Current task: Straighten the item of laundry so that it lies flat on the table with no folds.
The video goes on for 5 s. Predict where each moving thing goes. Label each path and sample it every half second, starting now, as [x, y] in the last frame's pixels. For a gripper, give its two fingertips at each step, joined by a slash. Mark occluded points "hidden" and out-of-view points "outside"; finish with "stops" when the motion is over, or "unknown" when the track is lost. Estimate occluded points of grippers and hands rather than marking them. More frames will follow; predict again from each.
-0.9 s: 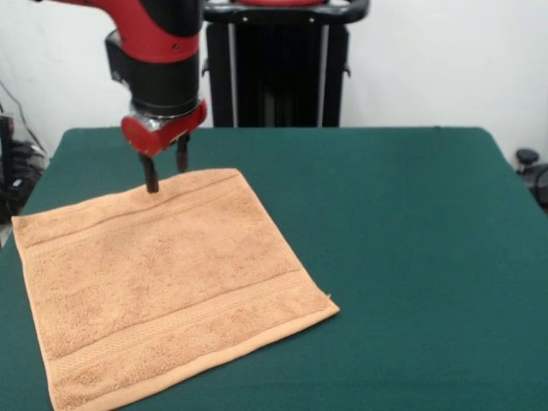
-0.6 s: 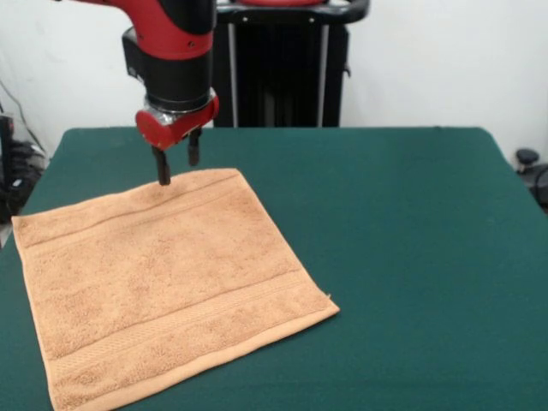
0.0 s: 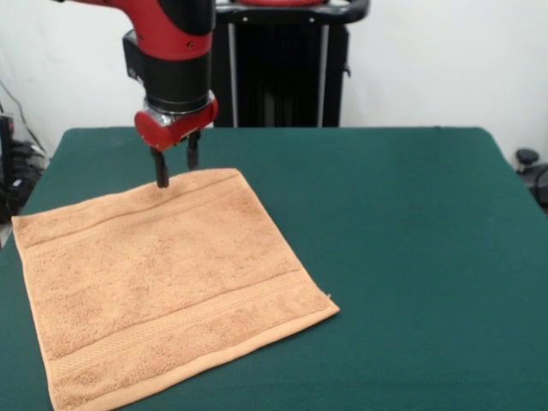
gripper: [193, 171]/[172, 184] [200, 185]/[180, 197] [210, 192]/[190, 204] stops

